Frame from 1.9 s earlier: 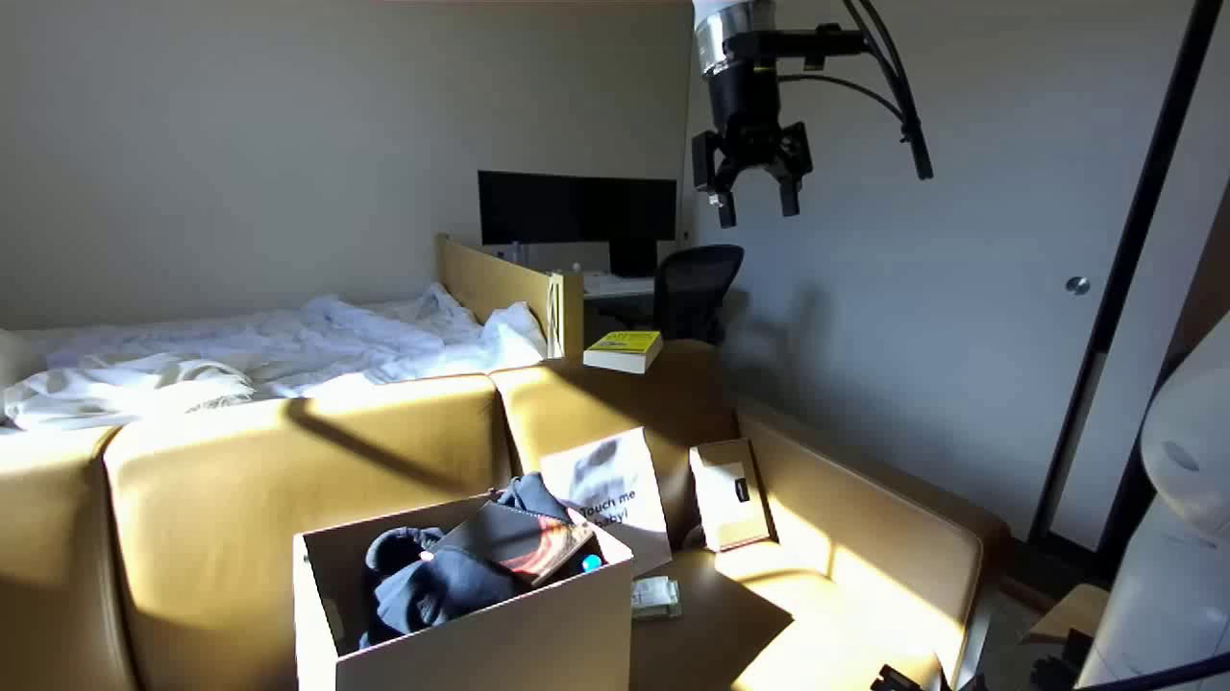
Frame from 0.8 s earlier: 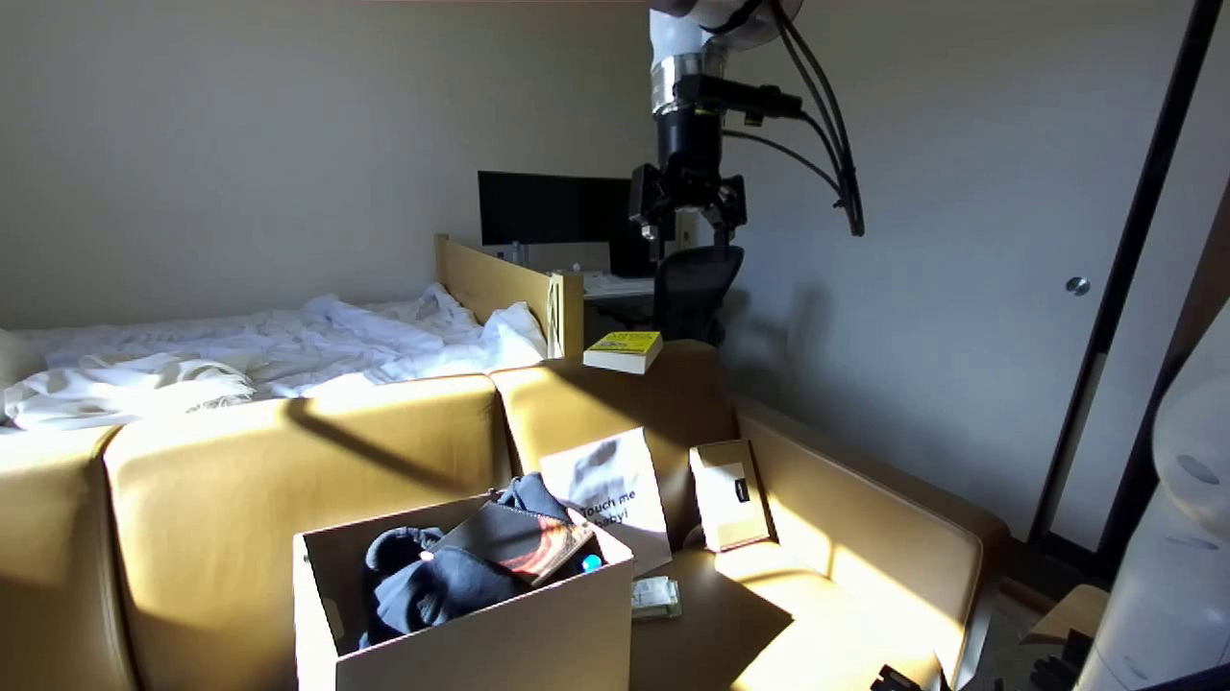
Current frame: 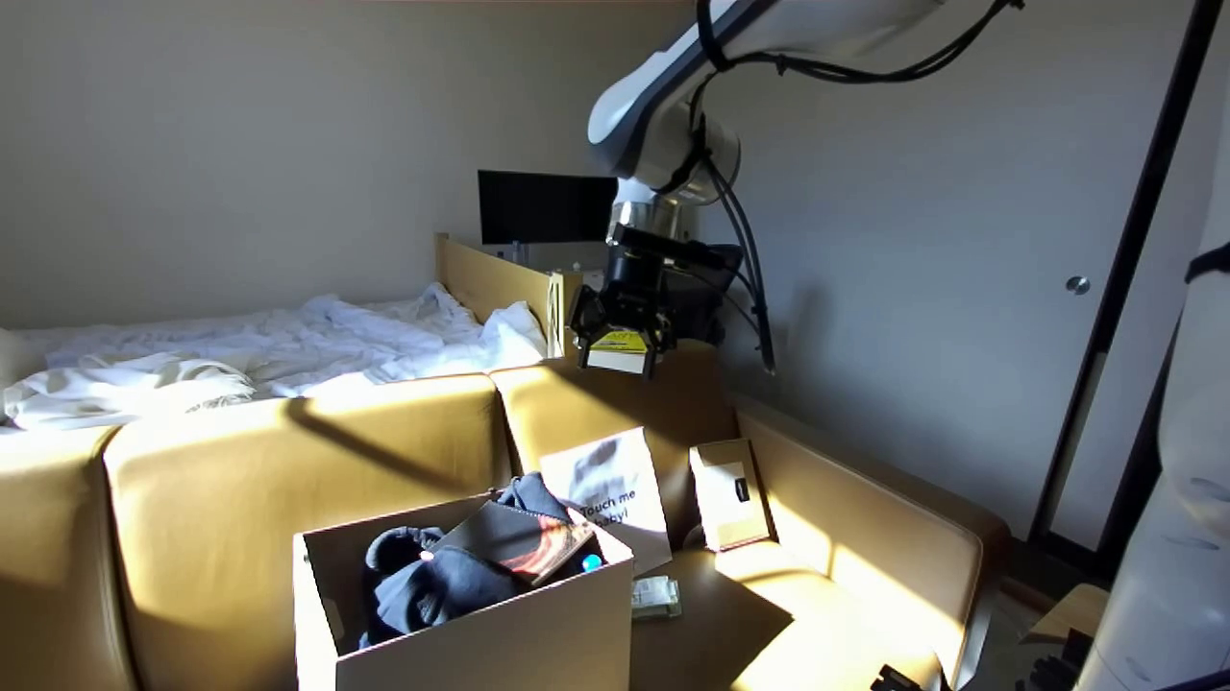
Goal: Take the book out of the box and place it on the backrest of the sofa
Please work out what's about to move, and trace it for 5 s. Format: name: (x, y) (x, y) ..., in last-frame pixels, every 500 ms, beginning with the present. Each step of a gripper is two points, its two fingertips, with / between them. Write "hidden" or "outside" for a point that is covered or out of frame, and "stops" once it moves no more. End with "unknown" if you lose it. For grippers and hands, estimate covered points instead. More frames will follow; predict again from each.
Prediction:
gripper: (645, 380)/(585, 370) (620, 408)/(560, 398) (602, 473)/(546, 460) (569, 498)/(514, 497) (566, 497)/(514, 503) (575, 478)/(524, 503) (582, 455)/(534, 485) (582, 424)/(540, 458) (572, 418)/(537, 450) (572, 425)/(539, 458) (578, 466)/(558, 496)

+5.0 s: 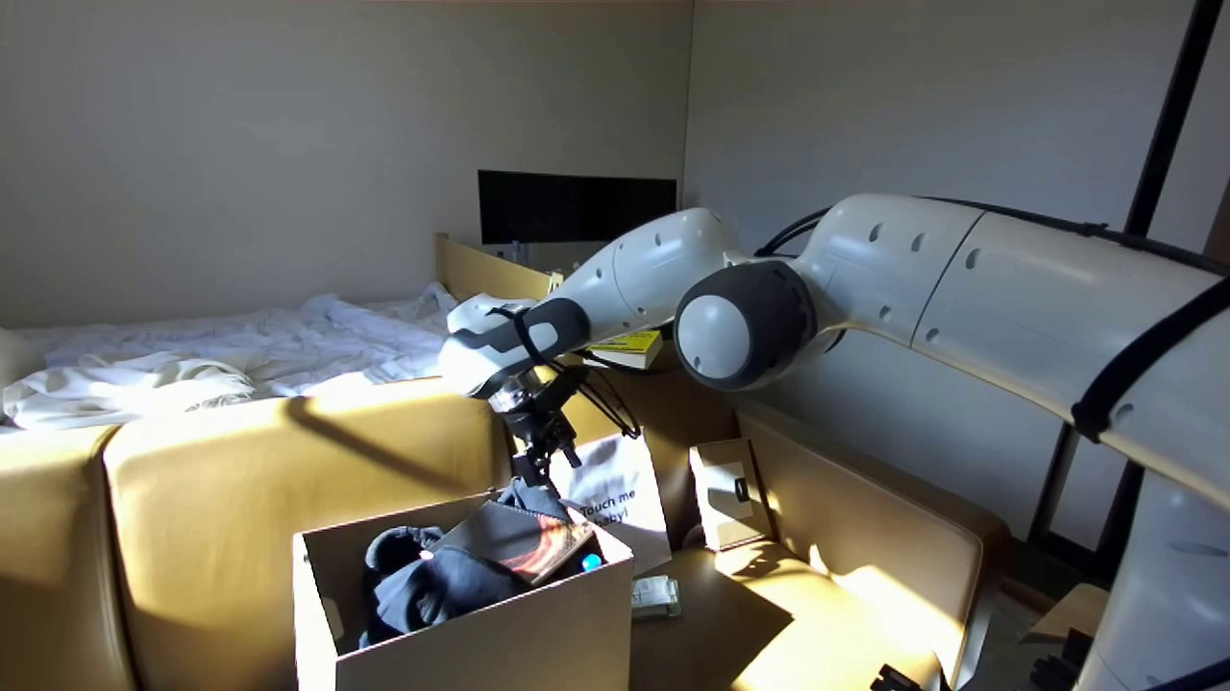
dark book with red cover art: (513, 541) (513, 541) (513, 541) (513, 541) (513, 541) (513, 541) (513, 541) (513, 541) (517, 543) (517, 559) (494, 559)
gripper: (578, 466)/(558, 496) (534, 455)/(524, 489) (544, 447)/(550, 470) (560, 500)/(572, 515) (539, 492)/(544, 513) (534, 490)/(538, 511) (525, 484)/(521, 507) (550, 508)/(542, 528) (564, 520)/(567, 528) (574, 536)/(583, 534) (536, 528)/(533, 532)

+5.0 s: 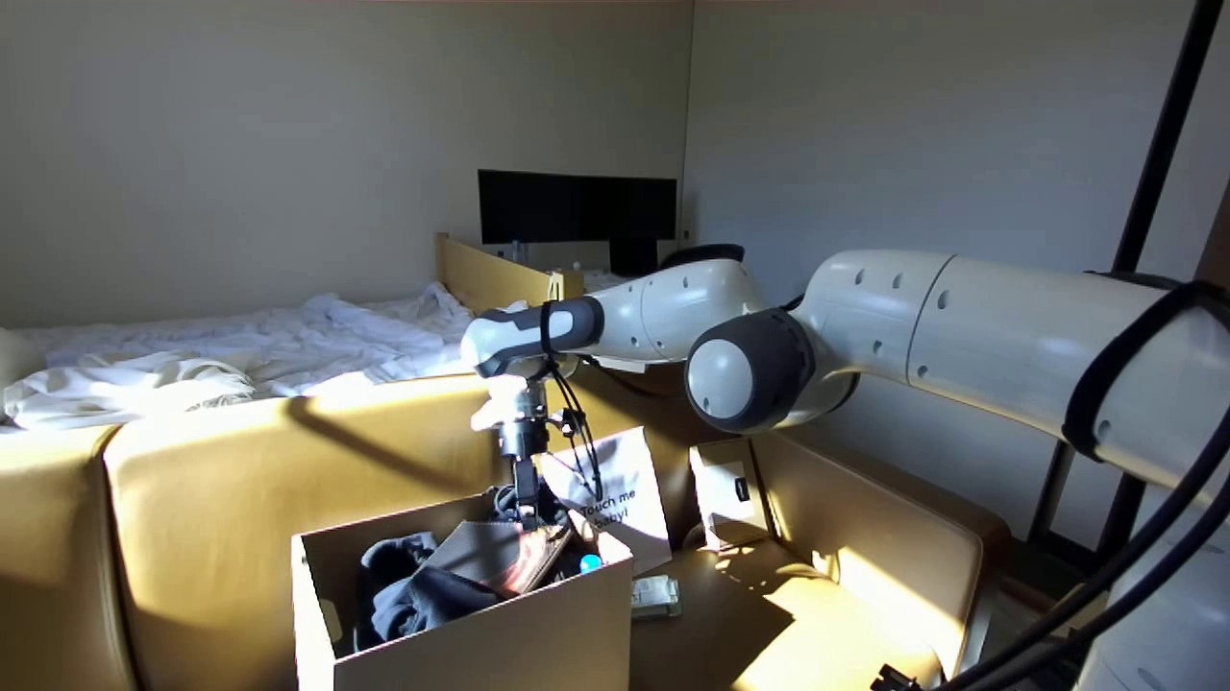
dark book with red cover art: (494, 559) (491, 564) (488, 569) (486, 573) (483, 573) (477, 565) (471, 547) (472, 517) (473, 488) (486, 448) (519, 424)
gripper: (536, 528)/(533, 532) (514, 526)/(498, 537) (522, 547)/(506, 552) (526, 549)/(508, 552) (529, 562)/(513, 560) (524, 567)/(516, 566) (519, 562)/(517, 562) (526, 543)/(524, 541) (526, 493)/(524, 492) (526, 446)/(524, 446) (562, 419)/(560, 417)

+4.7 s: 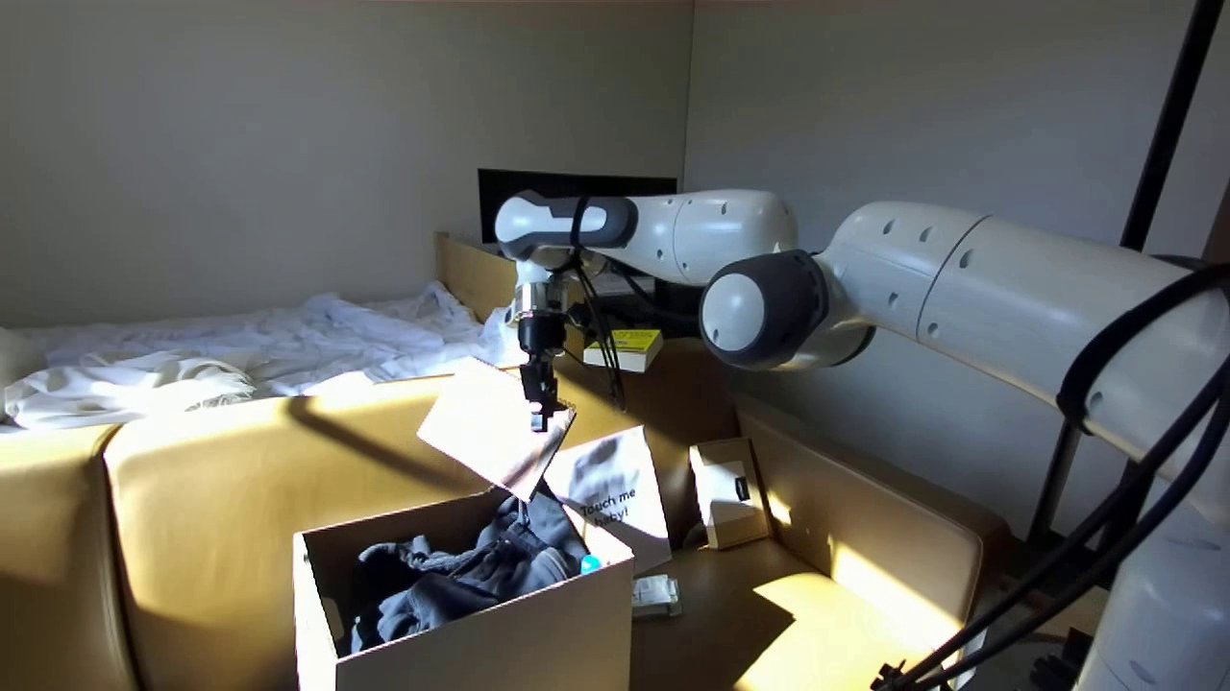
dark book with red cover art: (496, 426) (539, 421) (582, 417) (584, 410) (578, 403) (574, 430) (571, 439) (548, 393) (554, 329) (577, 294) (620, 266)
gripper: (541, 432)/(539, 432) (582, 415)/(580, 413) (611, 429)/(609, 426) (614, 428)/(612, 426) (608, 424)/(606, 423) (613, 438)/(612, 438) (611, 442)/(610, 443) (589, 399)/(588, 401) (589, 340)/(587, 342) (601, 314)/(598, 315) (635, 292)/(631, 291)

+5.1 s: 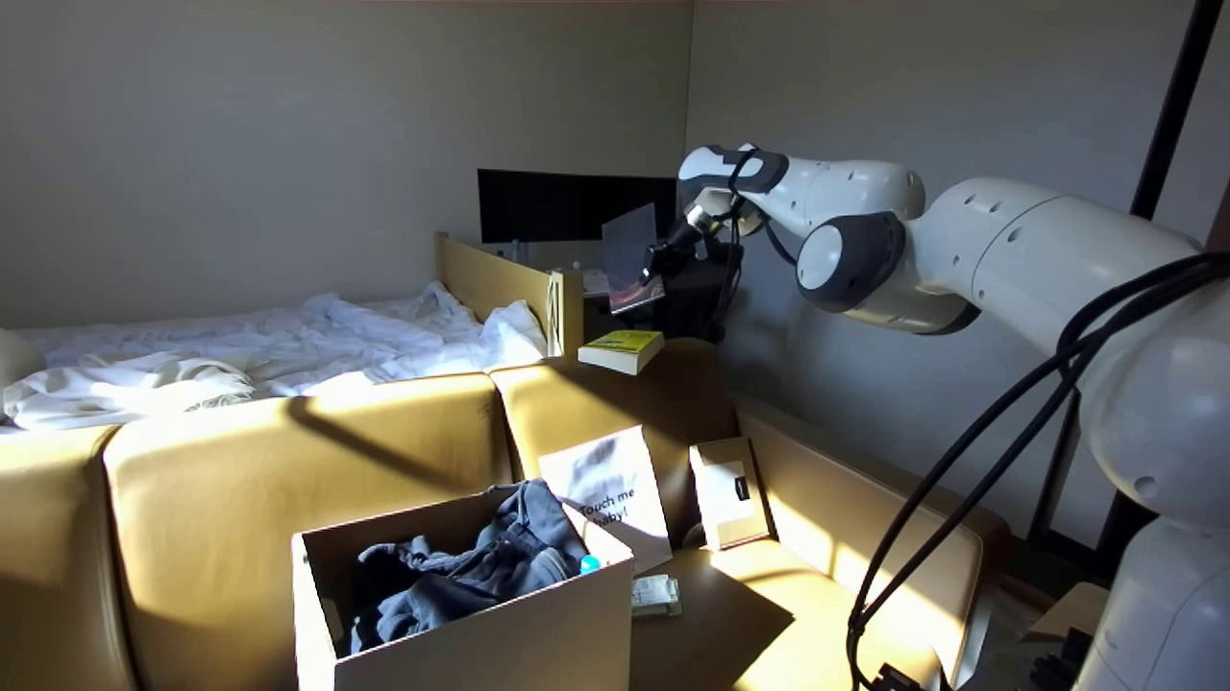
dark book with red cover art: (632, 259) (634, 264) (636, 269) (637, 272) (629, 271) (624, 279) (623, 292) (627, 296) (629, 310) (637, 315) (640, 324)
gripper: (646, 286)/(643, 285) (657, 264)/(654, 263) (647, 292)/(645, 291) (647, 294)/(645, 291) (621, 287)/(620, 284) (622, 300)/(621, 296) (623, 302)/(622, 298) (629, 306)/(628, 302) (629, 314)/(628, 309) (636, 320)/(635, 315) (639, 328)/(638, 323)

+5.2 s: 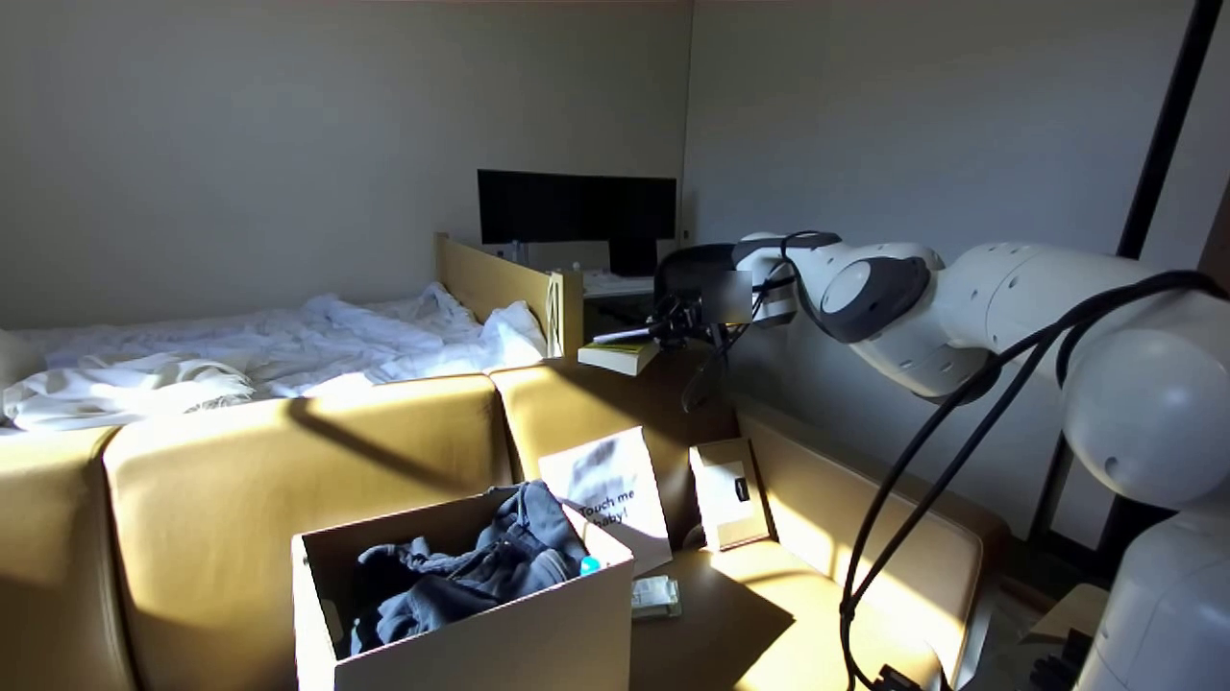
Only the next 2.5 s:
gripper: (640, 335)/(638, 330) (643, 344)/(642, 339) (642, 356)/(633, 338) (662, 358)/(647, 324) (715, 351)/(698, 317) (755, 336)/(728, 310)

